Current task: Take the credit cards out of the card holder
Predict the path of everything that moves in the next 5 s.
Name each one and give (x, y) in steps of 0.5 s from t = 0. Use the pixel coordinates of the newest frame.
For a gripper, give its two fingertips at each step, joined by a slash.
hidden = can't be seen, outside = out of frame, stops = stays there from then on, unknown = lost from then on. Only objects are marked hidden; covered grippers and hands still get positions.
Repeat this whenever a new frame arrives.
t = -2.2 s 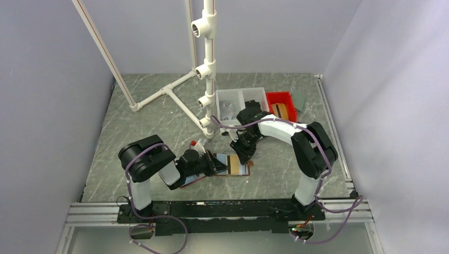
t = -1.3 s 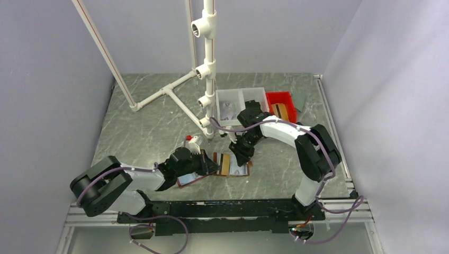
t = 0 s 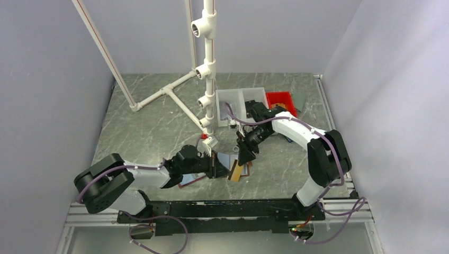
gold card with black stripe: (236, 171) (238, 173) (244, 167) (267, 137) (282, 113) (281, 113) (281, 113) hidden (280, 112) stops
robot's left gripper: (231, 173)/(231, 173) (231, 174)/(231, 174) (219, 164)/(228, 169) (205, 167)/(216, 171) (204, 169)/(216, 172) (204, 169)/(216, 173) (204, 169)/(216, 172) (206, 169)/(217, 172) (211, 169)/(221, 171) (225, 167)/(238, 169) (224, 169)/(237, 171)
robot's right gripper: (239, 164)/(238, 160) (238, 165)/(238, 165) (243, 161)/(243, 161) (275, 131)/(275, 131) (291, 102)/(291, 102) (282, 102)/(282, 102) (278, 111)/(279, 109) (279, 119)/(280, 116) (268, 128)/(270, 123) (252, 153)/(253, 150) (244, 158)/(244, 158)

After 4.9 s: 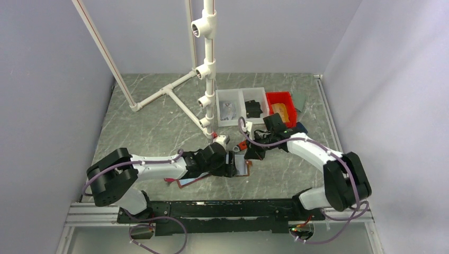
robot's left gripper: (223, 170)/(237, 172) (228, 167)/(240, 170) (229, 168)/(242, 170) (230, 168)/(235, 168) (231, 168)/(231, 168) (230, 167)/(230, 167) (230, 167)/(230, 167) (229, 168)/(229, 168) (227, 170)/(232, 169) (223, 172)/(232, 171) (223, 169)/(228, 168)
robot's right gripper: (244, 157)/(244, 157) (243, 161)/(243, 161) (241, 160)/(241, 160) (236, 162)/(236, 162) (238, 157)/(238, 157) (241, 159)/(241, 159) (244, 161)/(244, 161) (240, 164)/(240, 164) (234, 162)/(234, 162) (229, 163)/(229, 163) (229, 165)/(229, 165)

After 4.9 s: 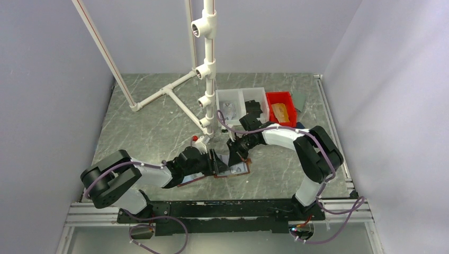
brown card holder: (231, 164) (229, 164) (227, 162) (227, 159) (226, 157) (225, 157) (224, 157) (222, 158) (215, 166) (212, 170) (212, 170)
grey card with black stripe: (224, 164) (223, 164) (224, 161) (226, 159) (226, 157) (226, 157) (226, 158) (226, 159) (233, 152) (243, 141) hidden
robot's left gripper: (224, 168)/(229, 168) (221, 168)/(221, 168) (221, 167)/(221, 167) (224, 164)/(224, 164) (223, 163)/(223, 163) (224, 162)/(224, 162) (222, 162)/(224, 162) (218, 162)/(218, 162) (212, 164)/(212, 164) (209, 168)/(209, 168) (211, 170)/(211, 170)
robot's right gripper: (229, 165)/(229, 165) (229, 163)/(229, 163) (230, 157)/(230, 156) (230, 157)/(230, 156) (230, 157)/(231, 156) (230, 156)/(230, 155) (229, 156)/(229, 156) (230, 157)/(230, 157) (234, 154)/(234, 154) (247, 136)/(247, 136) (242, 124)/(242, 124)

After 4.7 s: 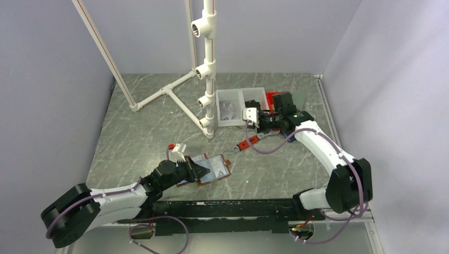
brown card holder: (212, 170) (212, 170) (213, 170) (213, 170) (214, 171) (219, 171) (225, 172) (226, 174) (226, 174) (229, 176) (230, 178)
robot's left gripper: (210, 170)/(210, 170) (212, 170)/(212, 170) (213, 169)/(213, 169) (213, 169)/(213, 169) (215, 170)/(215, 170) (220, 168)/(220, 168) (229, 167)/(229, 167) (229, 168)/(229, 168) (228, 171)/(228, 171) (236, 174)/(236, 174) (229, 178)/(229, 178)
robot's right gripper: (246, 127)/(246, 127) (239, 117)/(239, 117) (235, 109)/(235, 109) (235, 113)/(231, 109) (239, 119)/(236, 112) (242, 152)/(241, 143) (246, 153)/(246, 144) (247, 156)/(246, 147) (244, 162)/(243, 153) (244, 163)/(243, 156) (244, 166)/(242, 159)

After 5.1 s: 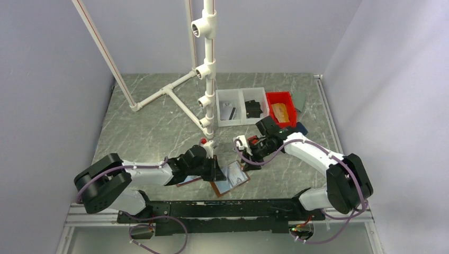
robot's left gripper: (226, 178)/(226, 178) (214, 180)/(216, 179) (208, 175)/(215, 174) (209, 172)/(216, 171) (219, 172)/(222, 171) (224, 174)/(227, 173) (224, 176)/(228, 174) (226, 177)/(230, 175) (225, 176)/(225, 176) stops
robot's right gripper: (243, 170)/(241, 163) (241, 174)/(239, 167) (240, 175)/(238, 168) (240, 172)/(239, 169) (239, 173)/(239, 172) (240, 174)/(240, 174) (240, 174)/(240, 174) (238, 175)/(238, 175) stops

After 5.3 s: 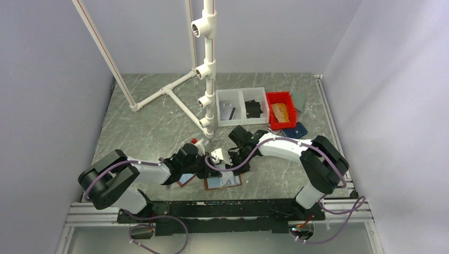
robot's left gripper: (221, 175)/(221, 175) (220, 175)/(220, 175) (220, 175)/(220, 175) (220, 175)/(220, 175) (219, 176)/(221, 175) (220, 176)/(222, 175) (219, 176)/(219, 176) (216, 176)/(216, 176) stops

